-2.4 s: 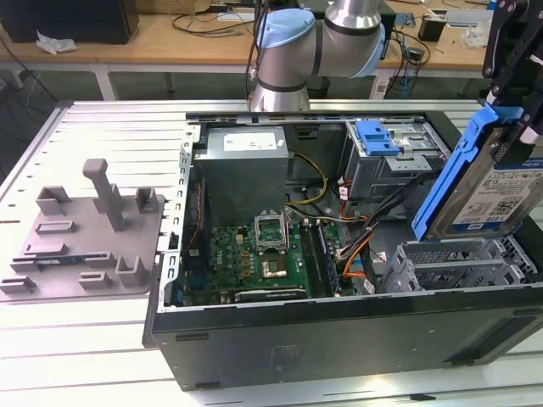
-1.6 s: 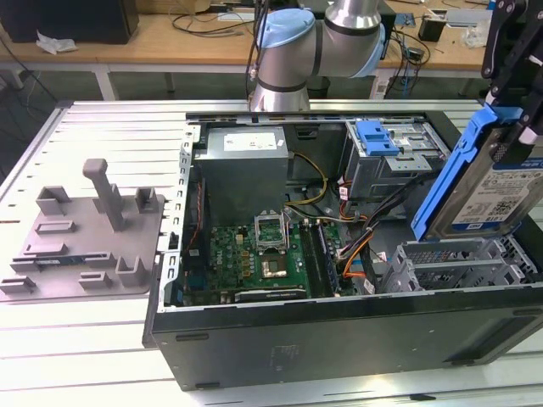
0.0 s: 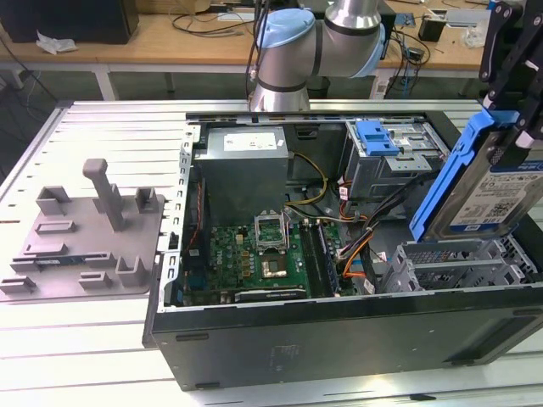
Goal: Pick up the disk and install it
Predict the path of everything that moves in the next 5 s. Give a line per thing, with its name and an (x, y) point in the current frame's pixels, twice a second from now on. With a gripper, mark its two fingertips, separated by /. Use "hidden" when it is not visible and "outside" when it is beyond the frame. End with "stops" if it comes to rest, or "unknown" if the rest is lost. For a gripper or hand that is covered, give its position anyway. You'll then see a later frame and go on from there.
hard disk in blue caddy: (496, 176) (496, 177) (495, 179) (495, 180) (494, 181) (493, 183) (492, 186) (490, 190) (487, 194) (485, 198) (483, 201)
gripper: (482, 148)/(497, 167) (481, 149)/(497, 168) (481, 150)/(496, 169) (480, 151)/(496, 171) (480, 152)/(495, 172) (479, 155)/(494, 174) (478, 157)/(493, 177) (477, 159)/(491, 179) (474, 167)/(488, 187) (474, 169)/(488, 189) (472, 173)/(485, 193)

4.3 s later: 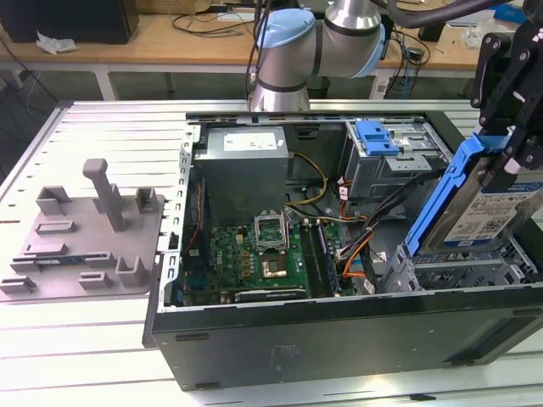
hard disk in blue caddy: (485, 197) (484, 200) (482, 203) (480, 207) (477, 211) (474, 215) (471, 220) (468, 226) (465, 231) (455, 246) (433, 280)
gripper: (474, 168)/(488, 188) (472, 171)/(486, 191) (470, 175)/(484, 195) (468, 179)/(481, 199) (465, 184)/(478, 204) (462, 189)/(474, 208) (458, 194)/(471, 213) (455, 200)/(466, 220) (452, 204)/(463, 224) (450, 207)/(461, 227) (447, 203)/(464, 232)

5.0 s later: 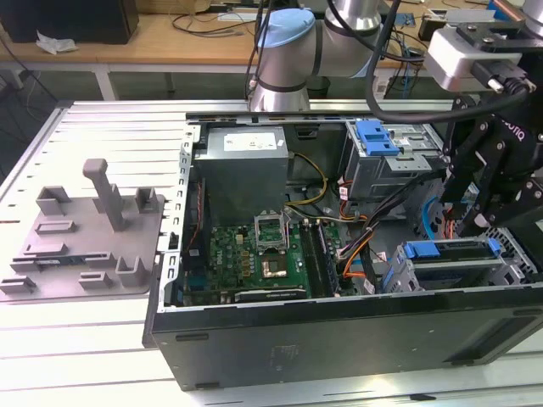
gripper: (447, 203)/(464, 232) (447, 203)/(464, 233) (446, 204)/(463, 233) (446, 204)/(463, 233) (445, 203)/(462, 232) (438, 191)/(454, 217) (432, 181)/(447, 205) (433, 184)/(449, 207) (434, 185)/(448, 208) (435, 189)/(449, 211) (437, 194)/(451, 216)

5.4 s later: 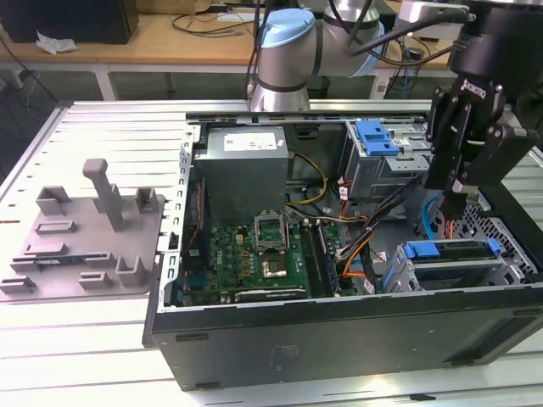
gripper: (432, 191)/(446, 211) (426, 184)/(440, 203) (426, 182)/(441, 197) (439, 183)/(456, 197) (452, 184)/(469, 198) (453, 186)/(469, 199) (446, 178)/(461, 190) (450, 178)/(464, 188) (456, 179)/(470, 189) (462, 181)/(476, 191) (464, 183)/(477, 192)

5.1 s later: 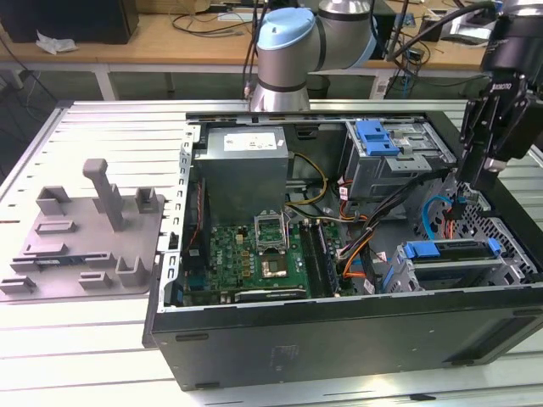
gripper: (464, 183)/(478, 192) (466, 184)/(477, 189) (466, 184)/(477, 189) (467, 187)/(478, 192) (464, 190)/(475, 195) (464, 190)/(475, 196) (463, 192)/(474, 198) (460, 194)/(471, 199) (462, 197)/(466, 199) stops

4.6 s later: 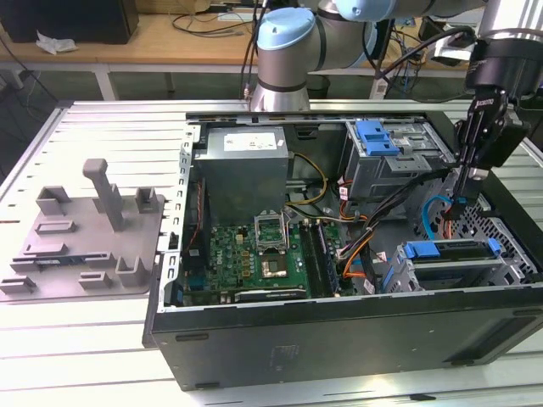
gripper: (463, 198)/(465, 199) (462, 196)/(464, 197) (461, 196)/(464, 197) (463, 200)/(466, 201) (464, 205)/(466, 207) (465, 208)/(467, 209) (468, 209)/(470, 210) (469, 209)/(472, 211) (469, 207)/(471, 209) (469, 205)/(472, 207) (470, 210)/(473, 212)

